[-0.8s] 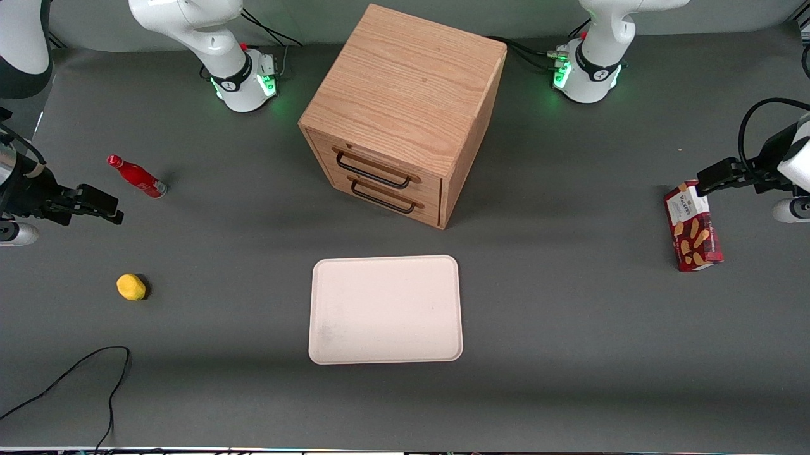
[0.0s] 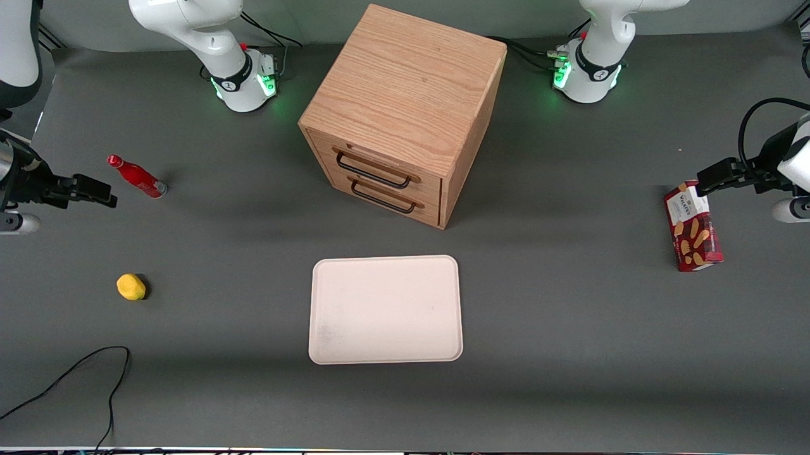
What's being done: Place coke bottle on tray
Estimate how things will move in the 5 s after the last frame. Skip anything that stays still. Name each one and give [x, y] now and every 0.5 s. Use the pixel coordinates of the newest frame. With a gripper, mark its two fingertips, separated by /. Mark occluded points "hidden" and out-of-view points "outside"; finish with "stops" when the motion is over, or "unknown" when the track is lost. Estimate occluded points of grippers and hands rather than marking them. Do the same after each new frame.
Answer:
red coke bottle: [138, 177] [138, 177] [138, 177] [138, 177] [139, 178] [138, 180] [131, 185] [128, 198] [149, 229] [184, 262] [266, 300]
gripper: [70, 204]/[114, 203] [70, 179]/[111, 175] [83, 173]/[118, 166] [104, 171]/[136, 164] [111, 168]/[136, 163] [119, 168]/[130, 165] [110, 175]/[122, 173] [90, 185]/[104, 182] [78, 218]/[95, 213] [164, 252]/[181, 248] [249, 298]/[264, 295]

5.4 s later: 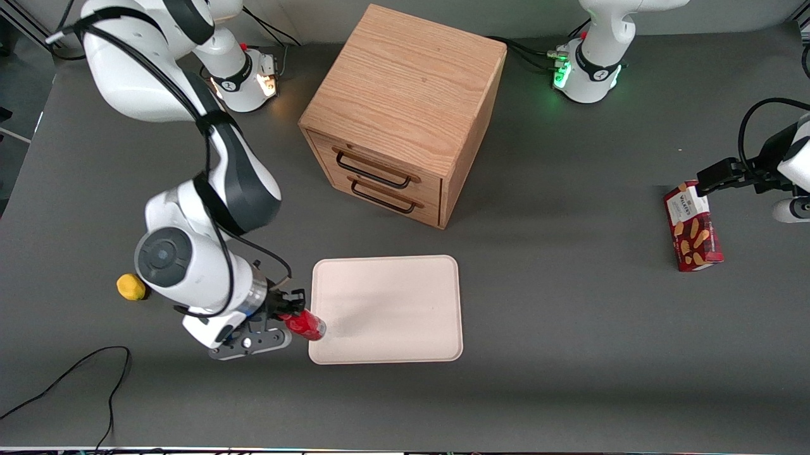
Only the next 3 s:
red coke bottle: [302, 324] [315, 332] [320, 334] stops
gripper: [284, 316]/[298, 313] [296, 324]/[309, 321] [302, 323]/[315, 322] [300, 326]/[324, 324] [288, 328]/[327, 324] [207, 289]/[250, 286] [150, 191]/[193, 190]

